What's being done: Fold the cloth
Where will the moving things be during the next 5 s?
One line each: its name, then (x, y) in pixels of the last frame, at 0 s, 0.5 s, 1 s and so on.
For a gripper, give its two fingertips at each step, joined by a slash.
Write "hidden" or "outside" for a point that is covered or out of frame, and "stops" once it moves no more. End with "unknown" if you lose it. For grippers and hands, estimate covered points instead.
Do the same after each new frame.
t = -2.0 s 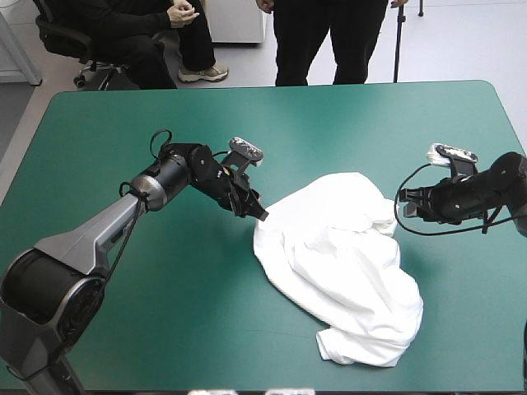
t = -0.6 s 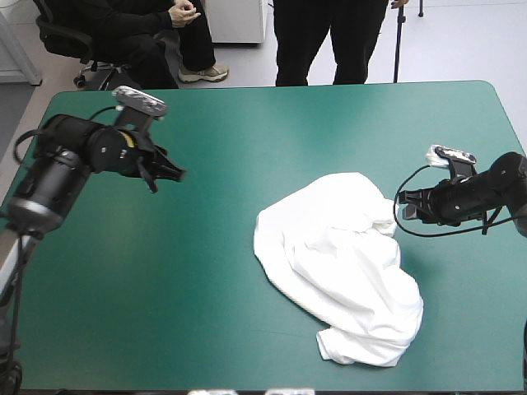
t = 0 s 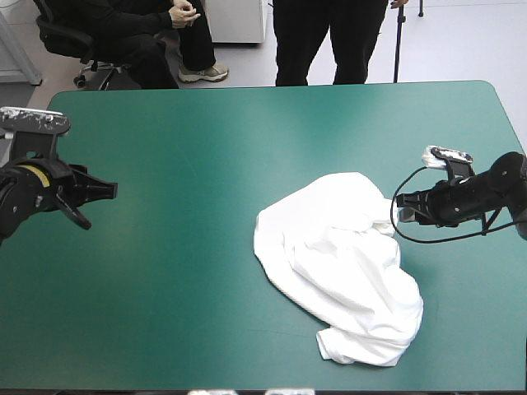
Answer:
white T-shirt: (344, 266) (344, 266) (323, 269) (302, 273) (283, 280) (268, 293) (260, 300) stops
left gripper: (85, 170)/(80, 200) (91, 198)/(86, 227) (94, 199)/(89, 229) (98, 200)/(92, 230) (100, 200)/(94, 231) (101, 201)/(95, 231) (117, 215)/(111, 244) (148, 242)/(142, 268) (179, 269)/(172, 292) (185, 282)/(180, 292) (185, 287)/(183, 291)
right gripper: (404, 198)/(403, 219) (360, 206)/(372, 231) (325, 219)/(334, 236) (291, 231)/(296, 241) (264, 237)/(270, 244) (252, 231)/(265, 247) (268, 228)/(284, 249) (310, 228)/(325, 252) (351, 228)/(367, 255) (356, 228)/(371, 255) (355, 253)/(371, 281)

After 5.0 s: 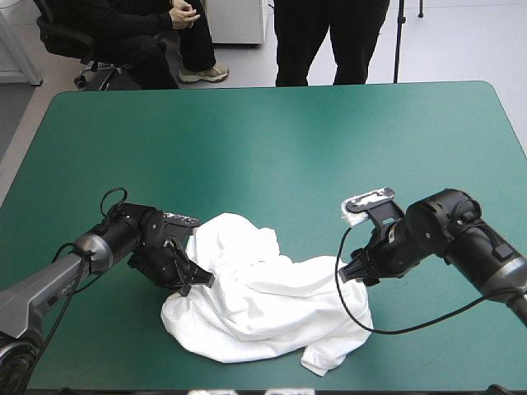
white T-shirt: (261, 300) (261, 300) (261, 300) (262, 298) (268, 231) (261, 109) (255, 121) (264, 161) (283, 218) (286, 228) (285, 223)
left gripper: (185, 287)/(183, 291) (185, 287)/(183, 291) (185, 287)/(183, 291) (187, 281)/(185, 286) (170, 182)/(168, 187) (90, 29)/(87, 36) (53, 43)/(51, 52) (89, 97)/(88, 104) (177, 148)/(175, 153) (202, 171)/(199, 175) (192, 167)/(190, 172)
right gripper: (355, 255)/(371, 283) (352, 269)/(364, 295) (347, 282)/(352, 294) (345, 288)/(348, 293) (367, 208)/(370, 213) (421, 62)/(426, 70) (445, 45)/(449, 54) (428, 75)/(432, 82) (353, 137)/(355, 143) (359, 153)/(361, 158) (361, 155)/(362, 160)

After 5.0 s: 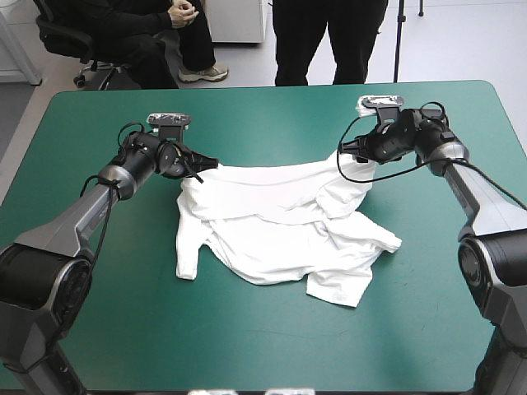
white T-shirt: (285, 222) (285, 221) (285, 221) (285, 221) (285, 221) (285, 221) (285, 221) (285, 221) (288, 216) (298, 181) (267, 120)
left gripper: (191, 167)/(189, 171) (165, 138)/(161, 160) (142, 151)/(137, 181) (172, 208)/(165, 234) (197, 244)/(188, 264) (194, 258)/(188, 270) (190, 261)/(187, 266) (190, 261)/(187, 266) (189, 240)/(186, 245) (170, 131)/(169, 136) (93, 33)/(91, 40)
right gripper: (361, 155)/(362, 160) (376, 133)/(383, 153) (391, 140)/(400, 167) (395, 156)/(404, 184) (394, 157)/(403, 184) (387, 168)/(395, 194) (379, 194)/(386, 216) (377, 230)/(383, 246) (380, 225)/(383, 231) (391, 149)/(394, 155) (431, 43)/(434, 47)

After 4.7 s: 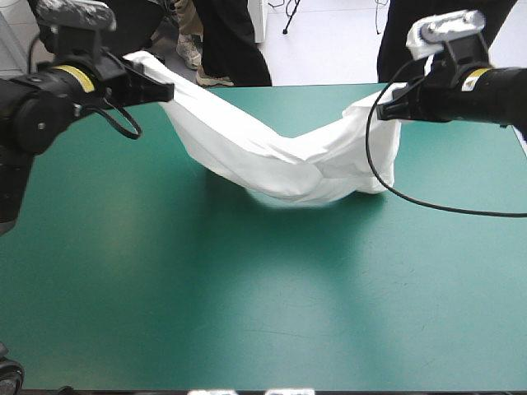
white T-shirt: (281, 143) (254, 102) (237, 149) (267, 200) (290, 244) stops
left gripper: (137, 65)/(135, 72) (54, 4)/(52, 12) outside outside (175, 131)/(173, 136) (179, 129)/(176, 141) (176, 120)/(172, 144) (130, 137)/(125, 168) (114, 175)/(108, 208) (140, 244)/(134, 272) (154, 274)/(147, 298)
right gripper: (401, 92)/(403, 99) (457, 0)/(461, 0) outside outside (374, 124)/(376, 130) (356, 130)/(360, 143) (358, 125)/(363, 149) (398, 138)/(404, 167) (421, 157)/(429, 189) (418, 184)/(427, 216) (419, 184)/(429, 216)

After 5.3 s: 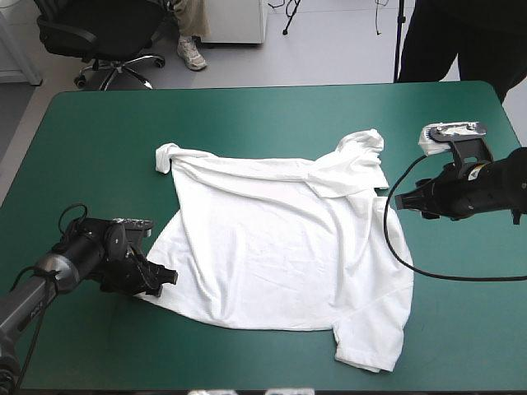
white T-shirt: (288, 244) (289, 243) (289, 242) (288, 242) (288, 241) (287, 215) (279, 148) (269, 129) (271, 184) (271, 211) (271, 221)
left gripper: (160, 275)/(152, 295) (154, 283)/(151, 288) (154, 283)/(151, 288) (154, 283)/(151, 288) (154, 283)/(151, 288) (139, 228)/(136, 233) (91, 78)/(89, 83) (52, 8)/(51, 14) (56, 33)/(54, 41) (96, 69)/(94, 76) (141, 104)/(139, 110)
right gripper: (420, 184)/(429, 216) (419, 196)/(429, 227) (411, 227)/(419, 252) (402, 258)/(409, 278) (393, 288)/(399, 304) (390, 240)/(392, 246) (411, 90)/(414, 95) (452, 5)/(457, 10) (461, 18)/(465, 26) (430, 58)/(434, 66) (399, 98)/(401, 104)

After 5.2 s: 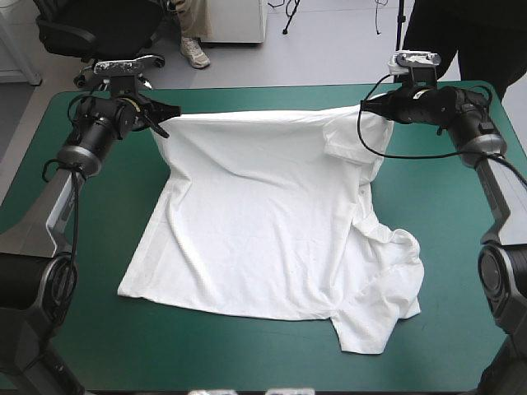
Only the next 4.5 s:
white T-shirt: (271, 224) (271, 226) (272, 229) (273, 231) (273, 231) (273, 231) (273, 231) (273, 231) (310, 213) (335, 198)
left gripper: (155, 115)/(153, 120) (141, 116)/(138, 129) (127, 116)/(123, 139) (114, 117)/(109, 148) (117, 137)/(111, 167) (120, 156)/(114, 187) (123, 176)/(117, 206) stops
right gripper: (390, 109)/(391, 115) (395, 114)/(399, 127) (400, 118)/(406, 139) (405, 123)/(413, 152) (398, 159)/(406, 184) (391, 195)/(400, 216) (385, 231)/(393, 248) (396, 240)/(398, 246) (470, 200)/(472, 206) (486, 145)/(488, 150)

